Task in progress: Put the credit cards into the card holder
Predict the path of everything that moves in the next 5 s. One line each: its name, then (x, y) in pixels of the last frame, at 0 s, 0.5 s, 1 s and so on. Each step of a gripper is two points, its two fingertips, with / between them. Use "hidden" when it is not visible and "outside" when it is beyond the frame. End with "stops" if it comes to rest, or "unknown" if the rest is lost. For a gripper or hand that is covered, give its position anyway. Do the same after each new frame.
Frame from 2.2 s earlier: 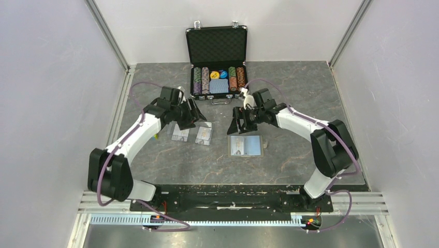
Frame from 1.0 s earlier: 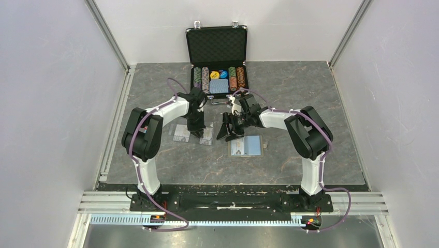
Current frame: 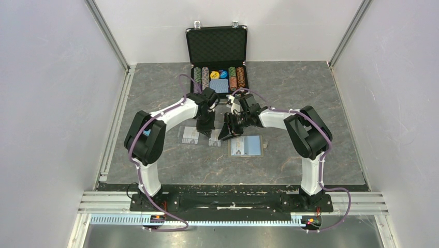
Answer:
robot's left gripper: (210, 136)/(210, 136) (208, 133)/(214, 133) (209, 138)/(215, 138) (211, 138)/(212, 138) (212, 136)/(213, 136) (217, 134)/(217, 134) (221, 134)/(221, 134) (212, 135)/(212, 135) (207, 135)/(213, 134) (211, 137)/(211, 137) (212, 136)/(213, 136)

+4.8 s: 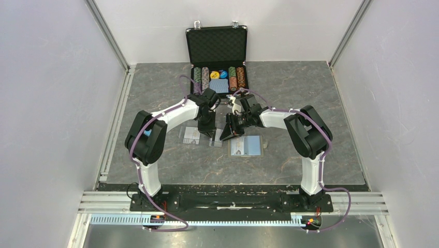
white card with black stripe: (217, 136) (213, 136) (212, 137) (212, 137) (217, 128) (220, 127) stops
robot's left gripper: (212, 136)/(212, 136) (216, 133)/(217, 133) (219, 134)/(219, 134) (219, 135)/(219, 135) (214, 125)/(214, 125) (220, 125)/(220, 125) (215, 132)/(220, 128) (221, 130)/(223, 128) (222, 127)/(222, 127) (217, 130)/(220, 127) (211, 121)/(212, 119)
robot's right gripper: (220, 139)/(223, 139) (221, 139)/(223, 139) (221, 139)/(223, 139) (220, 139)/(227, 140) (225, 124)/(232, 126) (218, 122)/(220, 124) (222, 123)/(222, 124) (224, 125)/(224, 126) (226, 128)/(227, 131) stops

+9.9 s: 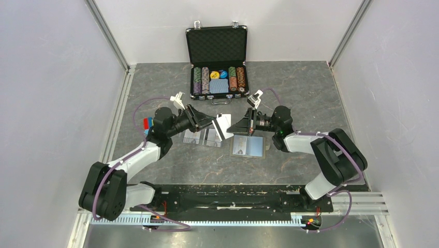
white card with black stripe: (222, 128) (222, 131) (222, 135) (221, 133) (221, 133) (221, 134) (221, 135) (221, 136) (222, 142) (229, 140) (239, 141)
white card with black stripe: (224, 125) (224, 127) (224, 128) (224, 126) (224, 126) (224, 128) (223, 128) (217, 125) (203, 118) (202, 132) (204, 135)
robot's left gripper: (215, 121)/(217, 119) (218, 123)/(219, 120) (219, 125)/(220, 122) (212, 125)/(214, 120) (215, 123)/(219, 119) (224, 119)/(226, 117) (227, 120)/(227, 120) (218, 119)/(218, 119) (200, 111)/(200, 111) (199, 130)/(199, 130) (198, 128)/(199, 127)
robot's right gripper: (227, 130)/(227, 130) (226, 134)/(226, 134) (225, 137)/(225, 137) (225, 134)/(225, 134) (225, 134)/(225, 134) (225, 136)/(225, 136) (225, 137)/(225, 137) (225, 134)/(225, 134) (226, 141)/(226, 141) (232, 138)/(232, 138) (244, 140)/(244, 140)

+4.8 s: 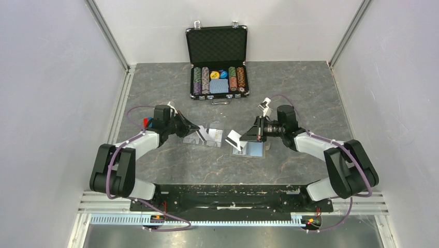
white card with black stripe: (237, 140) (245, 142) (250, 134) (251, 124) (251, 123) (251, 130) (246, 141) (244, 145) (244, 143) stops
robot's left gripper: (199, 128)/(199, 128) (198, 125)/(204, 120) (233, 124)/(238, 120) (241, 125)/(245, 122) (249, 120)/(249, 120) (249, 127)/(249, 127) (245, 140)/(245, 140) (244, 143)/(244, 143) (244, 137)/(244, 137) stops
robot's right gripper: (240, 139)/(240, 139) (248, 142)/(248, 142) (253, 134)/(253, 134) (254, 124)/(254, 124) (255, 123)/(255, 123) (256, 130)/(263, 135) (264, 145)/(276, 148) (264, 145)/(277, 148) (266, 146)/(274, 148) (265, 147)/(270, 148) (265, 148)/(267, 149)

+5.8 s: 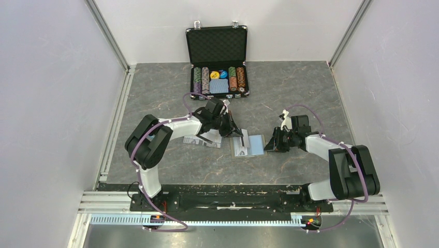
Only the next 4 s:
white card with black stripe: (244, 138) (245, 140) (246, 142) (246, 148) (247, 149) (245, 149) (244, 149) (246, 150) (251, 149)
robot's left gripper: (242, 135)/(242, 135) (244, 137)/(244, 137) (246, 139)/(246, 139) (245, 145)/(245, 145) (247, 145)/(247, 145) (244, 147)/(251, 146) (240, 145)/(250, 145) (238, 149)/(248, 150) (247, 149)/(256, 150)

